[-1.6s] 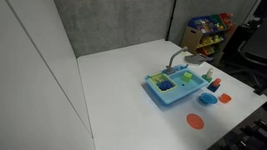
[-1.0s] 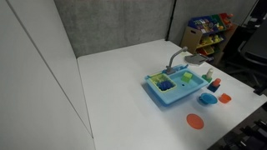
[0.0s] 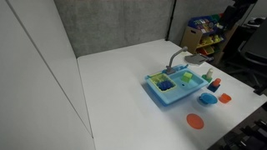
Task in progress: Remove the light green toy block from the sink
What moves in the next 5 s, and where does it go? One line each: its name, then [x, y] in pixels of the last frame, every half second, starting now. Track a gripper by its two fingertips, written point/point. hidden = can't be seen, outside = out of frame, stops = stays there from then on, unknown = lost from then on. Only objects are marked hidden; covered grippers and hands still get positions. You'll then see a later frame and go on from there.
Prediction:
gripper: [228, 31]/[218, 35] [217, 40]/[206, 43] [208, 49]/[197, 52] [204, 58]/[192, 60] [203, 66]/[190, 68] [201, 67]/[189, 68] [202, 68]/[190, 69] [203, 72]/[190, 71] [201, 73]/[189, 72] [200, 76]/[187, 73] [196, 77]/[184, 75]

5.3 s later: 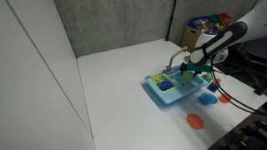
light green toy block: [187, 77] [187, 77] [189, 76] [192, 74] [200, 75] [208, 80] [210, 86] [206, 92] [198, 99] [194, 102] [192, 103]
gripper: [193, 76]/[182, 74] [193, 77]/[182, 75] [190, 78]/[183, 77] [193, 74]/[186, 74] [204, 72]/[197, 72] [212, 79]/[205, 81] [213, 88]/[207, 91] [211, 89]/[205, 92] [202, 96]/[197, 100] [197, 100]/[192, 104] [195, 100]/[191, 104]

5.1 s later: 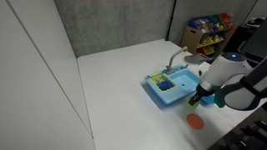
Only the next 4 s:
gripper: [195, 101]/[191, 105] [196, 103]/[191, 107] [197, 103]/[191, 108] [197, 100]/[189, 107] [203, 97]/[194, 103] [213, 88]/[203, 95] [219, 73]/[208, 79] [231, 50]/[218, 55] [254, 24]/[240, 28]

